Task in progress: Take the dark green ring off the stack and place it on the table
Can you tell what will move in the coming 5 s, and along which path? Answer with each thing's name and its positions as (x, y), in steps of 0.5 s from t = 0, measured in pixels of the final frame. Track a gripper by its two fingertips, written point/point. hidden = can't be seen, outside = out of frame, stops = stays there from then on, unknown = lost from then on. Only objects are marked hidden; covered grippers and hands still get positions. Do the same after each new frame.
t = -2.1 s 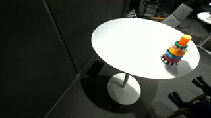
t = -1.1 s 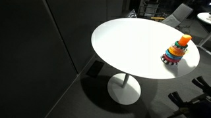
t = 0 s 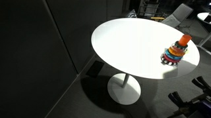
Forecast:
dark green ring: (181, 45) (181, 45) (181, 45) (181, 45) (181, 45) (181, 45) (181, 45) (181, 45) (181, 45) (181, 43) (183, 37)
gripper: outside/(207, 22) outside/(207, 24) outside/(201, 30) (205, 33)/(192, 36) (197, 39)/(185, 42) (194, 42)/(182, 46) (191, 43)/(179, 46) (189, 44)/(177, 46) (186, 45)/(177, 47) (185, 44)/(177, 46) (186, 38)/(178, 40)

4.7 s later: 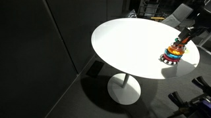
dark green ring: (181, 42) (184, 32) (192, 30) (198, 31) (200, 38) (198, 43) (195, 47) (192, 52) (189, 54) stops
gripper: (185, 43)/(177, 44) (188, 34)/(179, 35) (196, 28)/(187, 30) (202, 32)/(193, 34) (203, 39)/(194, 40) (204, 43)/(194, 44) (201, 48)/(191, 50) (202, 49)/(189, 52) (204, 51)/(190, 53) (209, 47)/(194, 50) outside/(200, 40)

